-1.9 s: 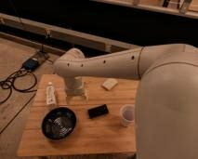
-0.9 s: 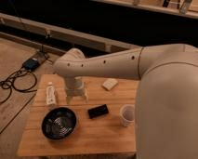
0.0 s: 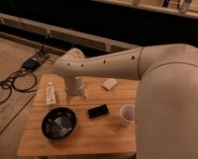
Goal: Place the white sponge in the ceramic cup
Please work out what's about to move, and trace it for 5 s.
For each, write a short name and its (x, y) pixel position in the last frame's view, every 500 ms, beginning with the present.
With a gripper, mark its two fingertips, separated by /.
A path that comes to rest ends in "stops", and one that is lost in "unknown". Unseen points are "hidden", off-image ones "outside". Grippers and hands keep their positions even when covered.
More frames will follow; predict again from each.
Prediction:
robot's right gripper: (69, 105)/(89, 103) (69, 105)/(89, 103) (69, 105)/(89, 103) (79, 93)/(97, 92) (90, 83)/(106, 84) (96, 77)/(111, 78) (99, 76)/(113, 78) (100, 78)/(114, 80) (102, 81)/(116, 83) (103, 82)/(116, 86) (104, 81)/(117, 86)

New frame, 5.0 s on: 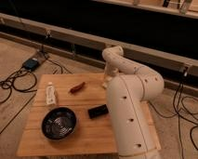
white sponge: (110, 84) (110, 84) (110, 84) (108, 82) (105, 81) (109, 90) (115, 98) (114, 99) (110, 98) (108, 96) (110, 95)
robot's right gripper: (104, 81)/(117, 86) (103, 82)/(116, 87) (105, 83)/(115, 87) (108, 83)/(110, 83) (105, 80)/(106, 80) (108, 88)/(109, 88) (117, 97)/(119, 97) (117, 97)/(119, 98) (112, 96)/(113, 97) (102, 94)/(103, 94) (109, 92)/(110, 92)

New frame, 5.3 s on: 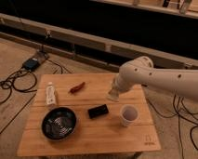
white sponge: (114, 96) (118, 98) (119, 99) (119, 99) (116, 95) (121, 101) (126, 106) (127, 111) (126, 113) (127, 116) (127, 118)
white ceramic cup: (129, 115) (129, 115) (129, 115) (129, 115) (129, 115) (129, 115) (129, 115) (129, 115) (128, 115) (129, 118) (128, 119)
robot's right gripper: (114, 93)/(115, 94) (119, 96)/(121, 97) (121, 99)/(122, 100) (120, 99)/(121, 100) (118, 97)/(119, 99) (122, 106)/(123, 107) (125, 111)/(125, 112) (125, 111)/(127, 119) (124, 107)/(128, 130) (125, 106)/(129, 130) (127, 102)/(130, 126)

